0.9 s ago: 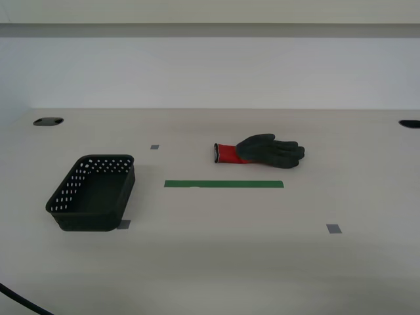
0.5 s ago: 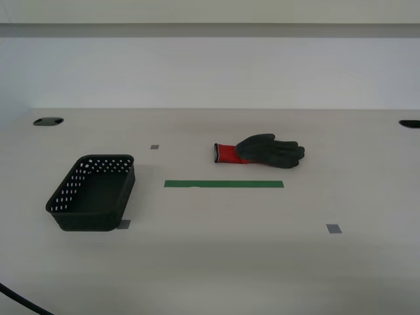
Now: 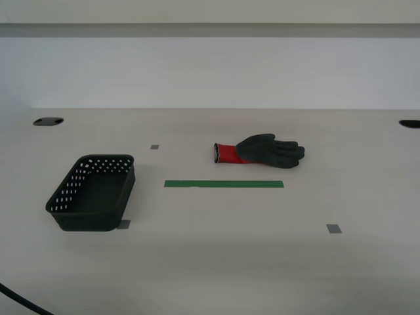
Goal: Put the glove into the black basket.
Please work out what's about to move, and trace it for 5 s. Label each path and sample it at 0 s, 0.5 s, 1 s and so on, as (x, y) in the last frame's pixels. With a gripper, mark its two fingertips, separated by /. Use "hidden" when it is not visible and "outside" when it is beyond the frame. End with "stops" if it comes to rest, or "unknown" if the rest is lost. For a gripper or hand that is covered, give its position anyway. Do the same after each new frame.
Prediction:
robot's left gripper: outside outside outside outside (232, 39)/(232, 39) (259, 84)/(259, 84) (255, 131)/(255, 131) (214, 137)/(214, 137) (211, 150)/(221, 152) (212, 157)/(225, 158) (215, 158)/(228, 158)

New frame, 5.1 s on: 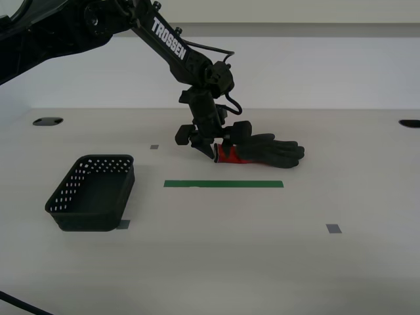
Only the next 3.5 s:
red and black work glove: (262, 152) (267, 150) (261, 138) (193, 95) (131, 45) (77, 111) (111, 156) (107, 175)
robot's left gripper: (215, 158)/(228, 158) (223, 155)/(223, 155) (225, 112)/(225, 112) (211, 37)/(211, 37) outside (61, 59)/(61, 59) (73, 129)/(73, 129) (81, 191)/(81, 191)

